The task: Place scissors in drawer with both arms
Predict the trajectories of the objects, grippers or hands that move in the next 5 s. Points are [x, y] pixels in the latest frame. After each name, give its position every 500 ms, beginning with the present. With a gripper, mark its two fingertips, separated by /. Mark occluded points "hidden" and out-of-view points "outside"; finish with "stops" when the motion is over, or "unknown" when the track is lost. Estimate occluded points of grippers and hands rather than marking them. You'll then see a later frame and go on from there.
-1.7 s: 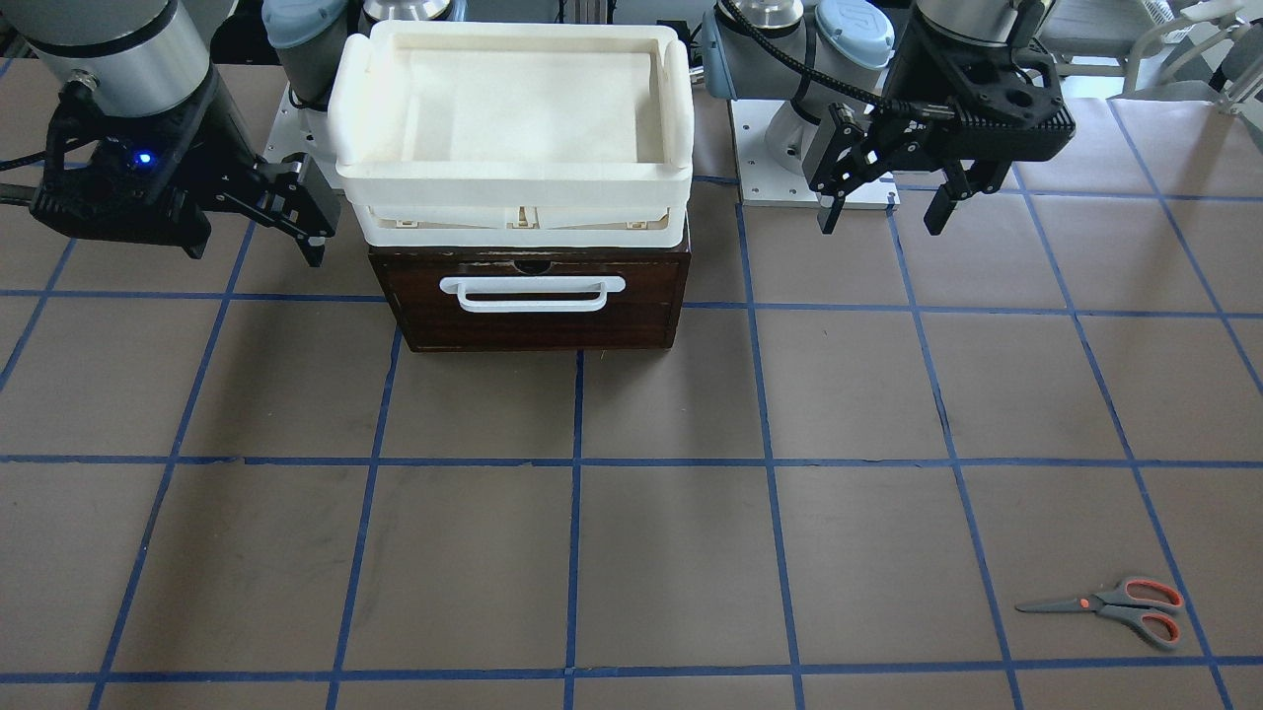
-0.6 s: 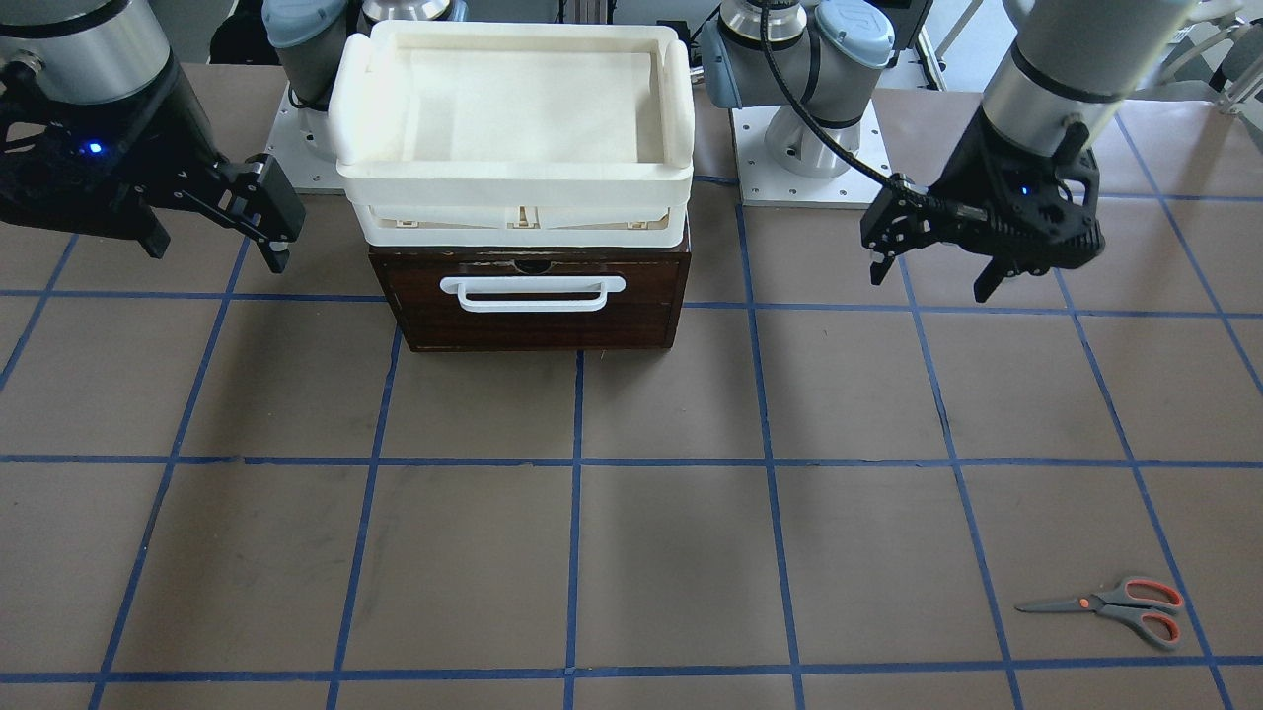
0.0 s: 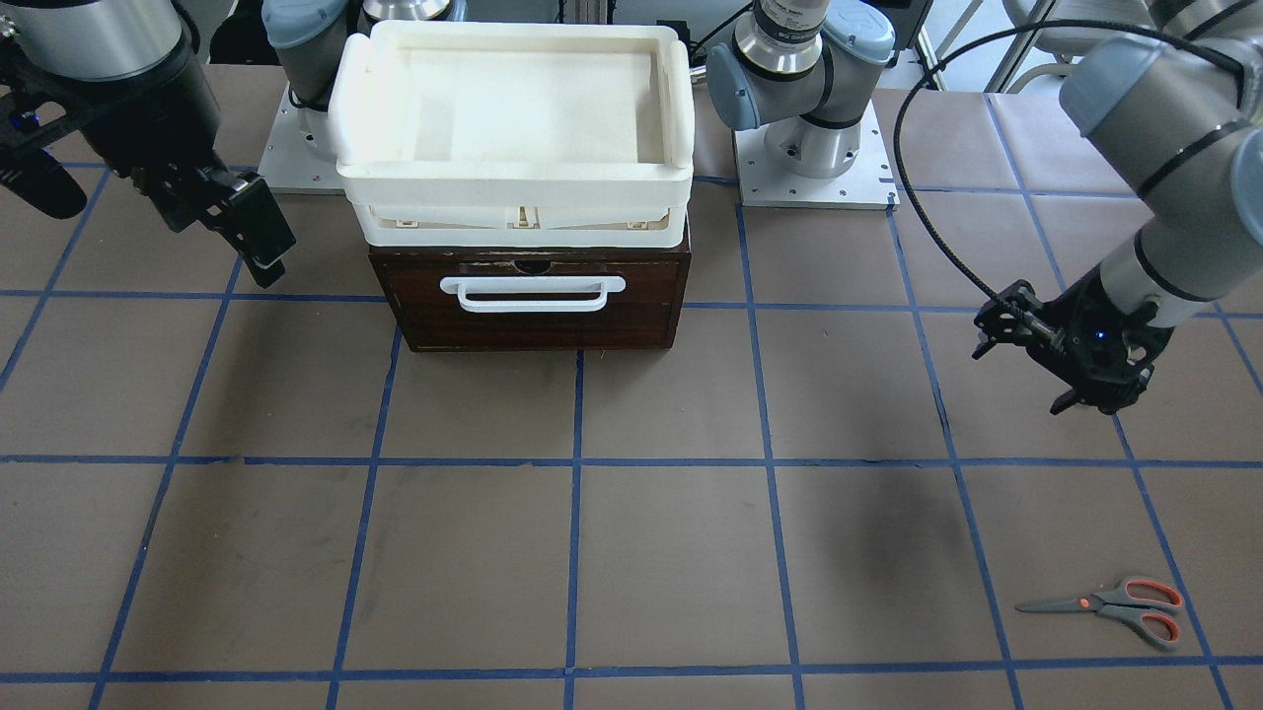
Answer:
grey and orange scissors: [1119, 609] [1119, 609] [1119, 609] [1119, 609] [1119, 609] [1119, 609] [1122, 604] [1129, 593] [1112, 560] [1083, 502] [1051, 434]
robot's left gripper: [1045, 408]/[975, 358] [1098, 543]/[1049, 471] [1136, 613]/[1103, 536] [1124, 625]/[1100, 552] [1119, 629]/[1097, 558] [1110, 625]/[1091, 564] [1103, 616]/[1090, 575] [1111, 607]/[1102, 581] [1104, 575]/[1093, 549] [1053, 498]/[1042, 470] [1016, 389]/[1007, 360]
robot's right gripper: [274, 276]/[193, 224] [357, 302]/[303, 235] [464, 335]/[423, 262] [517, 358]/[490, 282] [544, 364]/[521, 289] stops

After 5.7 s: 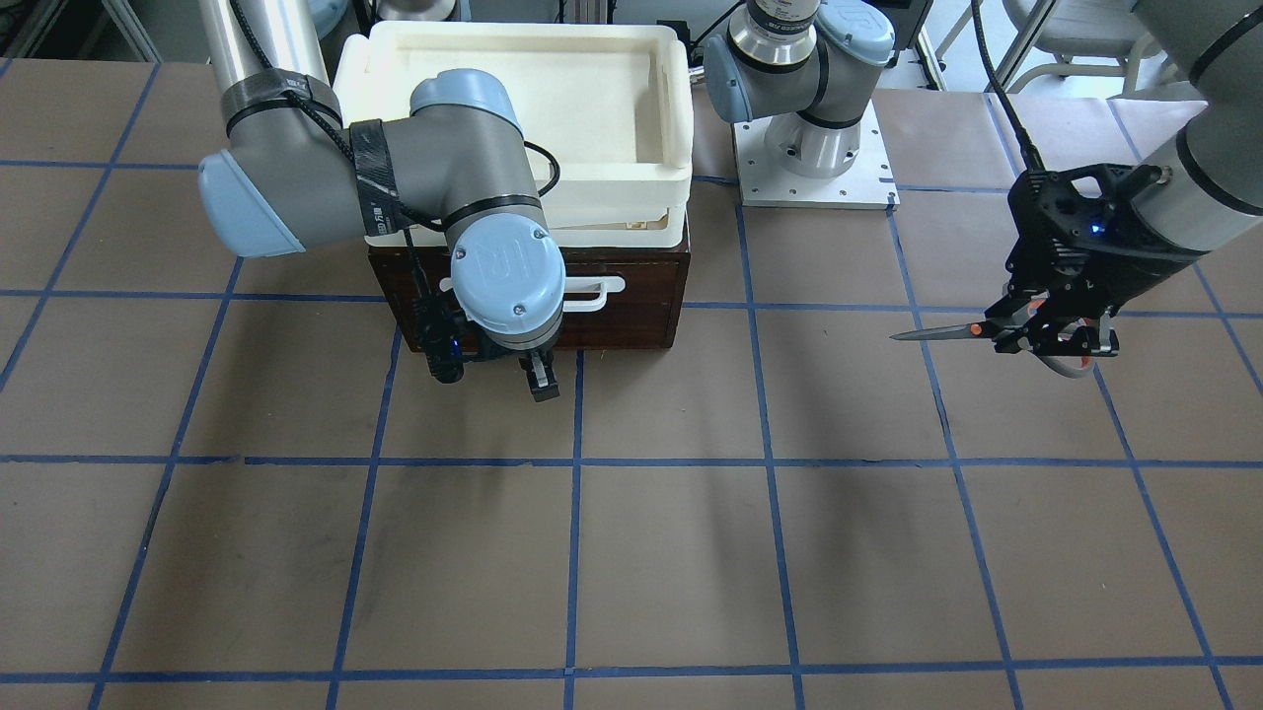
grey and orange scissors: [1006, 337] [999, 340] [992, 343] [967, 345] [937, 347] [928, 348] [923, 349] [914, 348] [906, 347] stops
wooden drawer with white handle: [533, 276] [533, 281] [533, 287] [532, 293] [531, 301] [530, 308] [529, 315] [529, 321] stops
robot's left gripper: [997, 348]/[989, 319] [993, 351]/[985, 322] [987, 354]/[979, 326] [961, 357]/[953, 328] [929, 357]/[922, 328] [921, 360]/[914, 331] [920, 360]/[913, 331] [906, 359]/[899, 330] [899, 358]/[893, 329] stops
robot's right gripper: [540, 371]/[521, 300] [540, 377]/[521, 306] [533, 401]/[512, 330] [531, 417]/[509, 346] [527, 430]/[504, 359] [526, 448]/[501, 376] [528, 460]/[501, 387] [528, 473]/[500, 400] [525, 480]/[495, 407] stops

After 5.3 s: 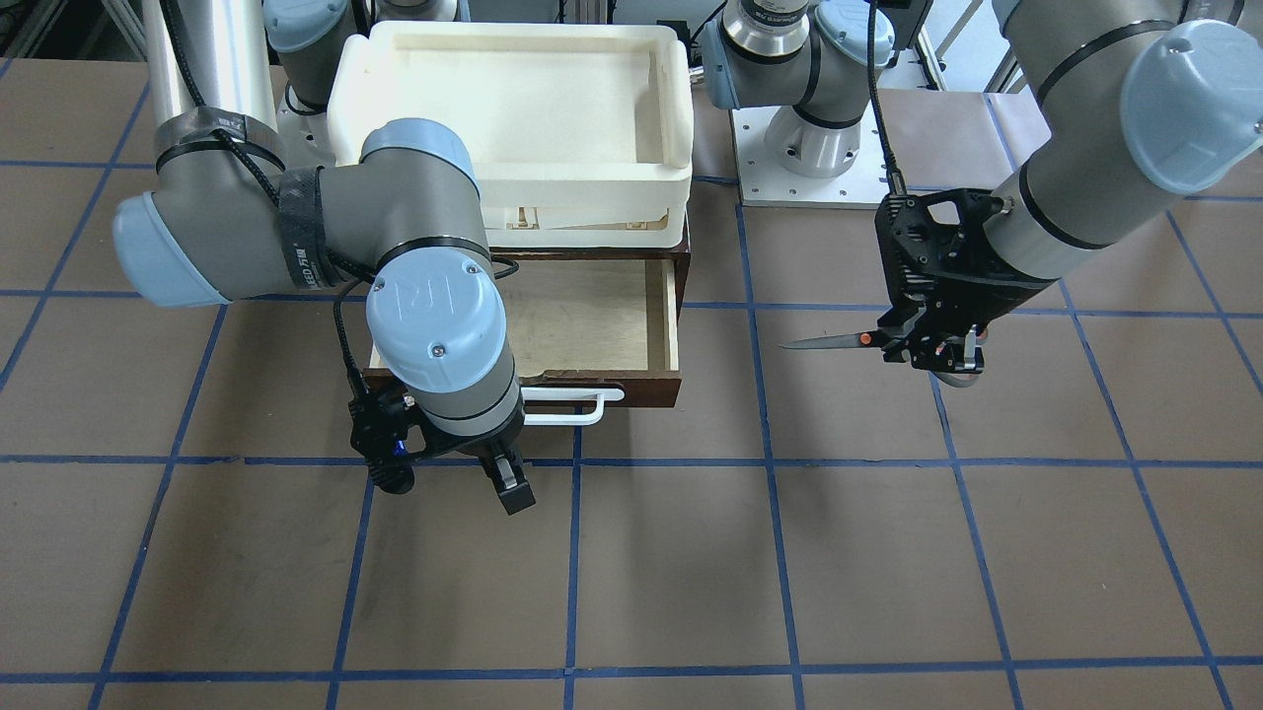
grey and orange scissors: [894, 345] [889, 345] [876, 345] [863, 345] [857, 345] [856, 345] [829, 343] [770, 337] [710, 331] [644, 328] [566, 329]
wooden drawer with white handle: [527, 329] [527, 329] [527, 329] [527, 329] [526, 335] [525, 343] [524, 350] [523, 356] [522, 363] stops
robot's left gripper: [889, 356]/[883, 328] [881, 355]/[875, 327] [860, 355]/[854, 326] [855, 355]/[848, 326] [853, 355]/[847, 326] [850, 354]/[844, 326] [847, 354]/[840, 325] [804, 346]/[799, 318] [720, 340]/[716, 311] [639, 338]/[636, 309] [561, 340]/[560, 313]
robot's right gripper: [512, 486]/[483, 411] [508, 482]/[484, 406] [509, 478]/[487, 401] [509, 482]/[486, 406] [507, 495]/[480, 420] [508, 511]/[479, 437] [507, 524]/[477, 450] [503, 535]/[470, 460] [503, 548]/[466, 475] [467, 519]/[409, 454] [415, 440]/[327, 400]

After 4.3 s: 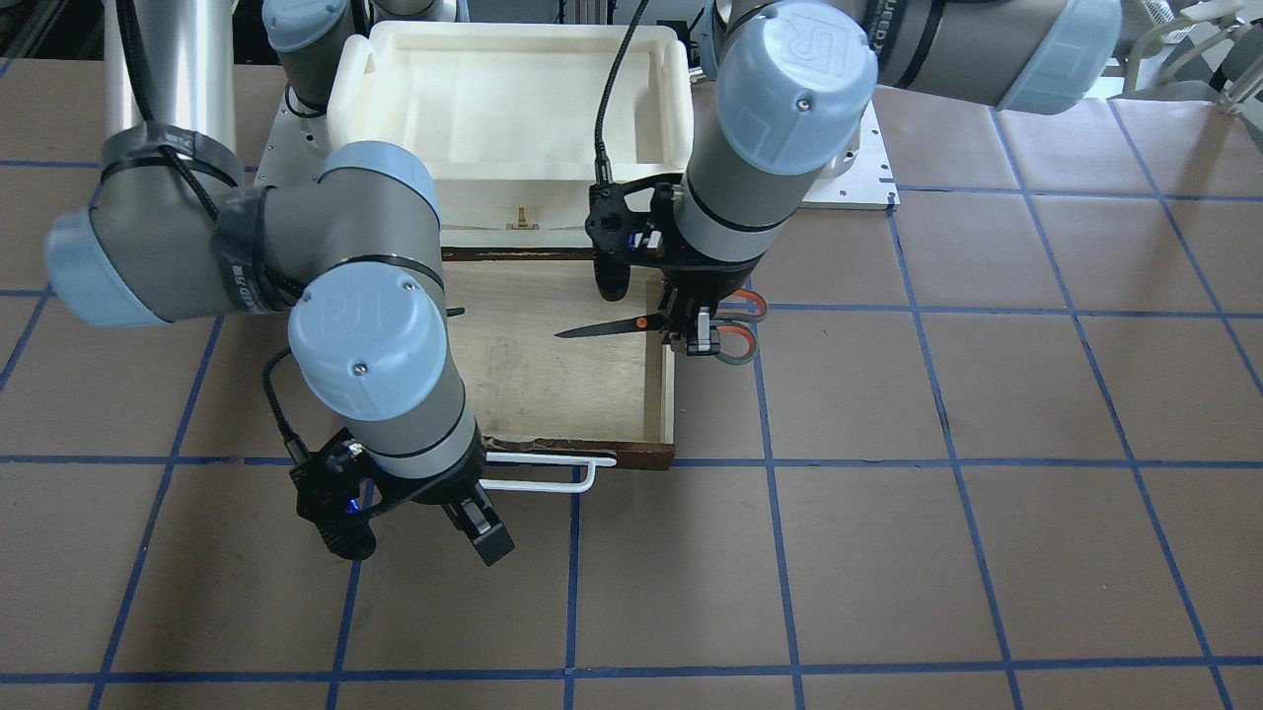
grey and orange scissors: [673, 327] [595, 329] [558, 335] [547, 343] [536, 350] [529, 337] [533, 354] stops
robot's left gripper: [671, 337]/[667, 309] [587, 341]/[585, 314] [540, 343]/[540, 317] [526, 361]/[526, 336] [524, 358]/[524, 334] [518, 347]/[518, 322] [518, 349]/[518, 307] [557, 349]/[540, 279] [759, 326]/[699, 263] [918, 265]/[816, 238] [934, 233]/[833, 230]
robot's right gripper: [489, 540]/[444, 468] [423, 470]/[341, 422] [413, 408]/[316, 382] [407, 400]/[303, 391] [384, 404]/[279, 394] [380, 402]/[276, 392] [380, 401]/[276, 391] [382, 390]/[278, 379] [388, 388]/[285, 379] [413, 369]/[310, 364] [419, 328]/[313, 327]

